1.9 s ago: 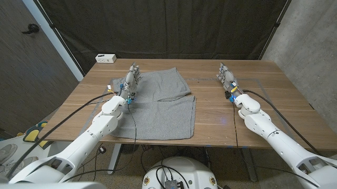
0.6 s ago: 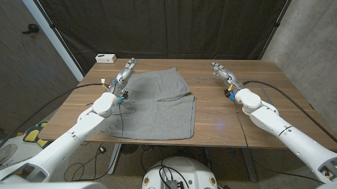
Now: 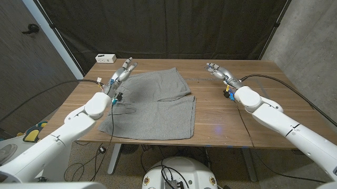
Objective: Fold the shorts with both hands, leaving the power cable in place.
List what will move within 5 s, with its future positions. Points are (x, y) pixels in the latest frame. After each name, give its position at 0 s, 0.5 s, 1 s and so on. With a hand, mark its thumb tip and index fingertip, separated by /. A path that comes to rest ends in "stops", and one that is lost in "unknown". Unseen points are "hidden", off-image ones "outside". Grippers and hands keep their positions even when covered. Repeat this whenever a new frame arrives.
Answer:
left robot hand: (137, 63)/(131, 58) (135, 67)/(128, 59) (132, 71)/(125, 61) (129, 76)/(121, 65) (126, 82)/(117, 70) (124, 89)/(116, 76) (121, 95)/(113, 82) (119, 101)/(113, 87) (116, 108)/(111, 93) (113, 115)/(109, 99) (110, 121)/(109, 104)
right robot hand: (210, 72)/(206, 64) (202, 72)/(202, 65) (196, 74)/(197, 67) (192, 78)/(193, 70) (189, 83)/(189, 74) (187, 90)/(186, 79) (185, 96)/(185, 85) (183, 103)/(183, 92) (181, 109)/(181, 98) (181, 115)/(181, 104) (183, 122)/(183, 109)

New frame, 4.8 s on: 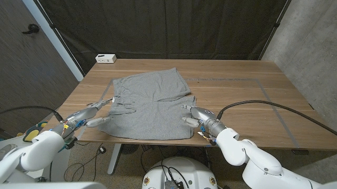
left robot hand: (111, 119)/(109, 102) (108, 125)/(110, 107) (105, 129)/(108, 110) (102, 131)/(107, 112) (100, 132)/(107, 115) (99, 131)/(106, 117) (101, 129)/(107, 119) (103, 127)/(107, 120) (107, 124)/(110, 118) (109, 123)/(111, 118) (110, 121)/(112, 117)
right robot hand: (182, 119)/(182, 107) (184, 127)/(184, 113) (186, 133)/(184, 119) (191, 138)/(187, 123) (192, 141)/(186, 125) (190, 141)/(185, 127) (188, 140)/(184, 130) (186, 138)/(182, 132) (186, 135)/(184, 131) (188, 135)/(183, 125) (189, 133)/(186, 130)

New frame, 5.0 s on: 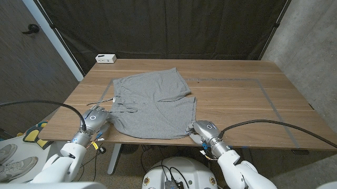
grey shorts: (153, 106) (153, 104) (152, 99) (151, 95) (150, 92) (149, 90) (149, 88) (148, 87) (147, 86) (147, 84) (146, 82)
left robot hand: (110, 121)/(112, 117) (108, 118)/(110, 113) (104, 110)/(106, 105) (101, 102)/(104, 97) (99, 94)/(101, 90) (97, 90)/(99, 85) (94, 88)/(95, 83) (92, 86)/(93, 81) (93, 83)/(93, 78) (96, 80)/(95, 75) (97, 78)/(95, 73)
right robot hand: (189, 133)/(186, 130) (190, 128)/(188, 125) (193, 120)/(191, 116) (195, 111)/(193, 107) (195, 101)/(192, 97) (194, 91)/(191, 87) (192, 81)/(189, 77) (188, 72)/(185, 68) (182, 66)/(180, 62) (179, 61)/(177, 58) (179, 58)/(176, 55)

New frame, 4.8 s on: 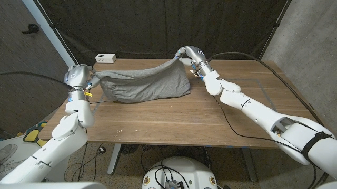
left robot hand: (97, 78)/(96, 73) (96, 77)/(93, 72) (96, 76)/(89, 69) (98, 74)/(88, 64) (100, 73)/(88, 60) (104, 74)/(92, 63) (106, 75)/(94, 64) (107, 77)/(98, 68) (108, 81)/(102, 73) (110, 85)/(106, 76) (112, 88)/(109, 80)
right robot hand: (179, 59)/(176, 56) (180, 56)/(177, 53) (179, 55)/(176, 53) (176, 56)/(173, 54) (173, 59)/(171, 56) (173, 62)/(172, 58) (172, 61)/(173, 55) (178, 65)/(178, 59) (175, 67)/(174, 61) (169, 70)/(167, 63) (168, 75)/(165, 68)

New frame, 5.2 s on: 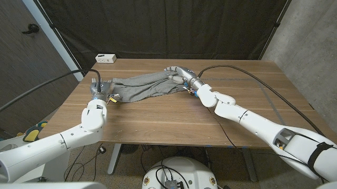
left robot hand: (114, 88)/(111, 81) (117, 90)/(115, 83) (119, 91)/(118, 85) (120, 91)/(118, 84) (120, 91)/(119, 84) (122, 90)/(120, 83) (125, 90)/(123, 83) (127, 89)/(126, 82) (128, 89)/(126, 82) (127, 88)/(124, 81) (124, 87)/(122, 80)
right robot hand: (168, 77)/(164, 70) (167, 83)/(162, 77) (165, 86)/(161, 80) (165, 86)/(160, 80) (165, 86)/(160, 80) (165, 86)/(161, 81) (165, 88)/(162, 84) (165, 90)/(164, 87) stops

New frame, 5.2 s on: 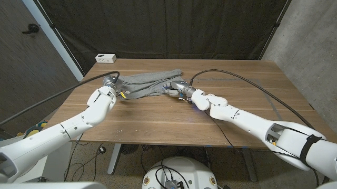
grey shorts: (150, 85) (150, 85) (151, 85) (152, 84) (153, 84) (154, 83) (154, 82) (155, 81) (155, 79) stops
left robot hand: (123, 87)/(121, 80) (124, 86)/(120, 78) (127, 86)/(123, 79) (129, 85)/(127, 78) (131, 83)/(132, 77) (132, 81)/(134, 75) (132, 77)/(135, 71) (133, 71)/(136, 66) (136, 66)/(140, 59) (141, 63)/(145, 55) (146, 62)/(150, 55)

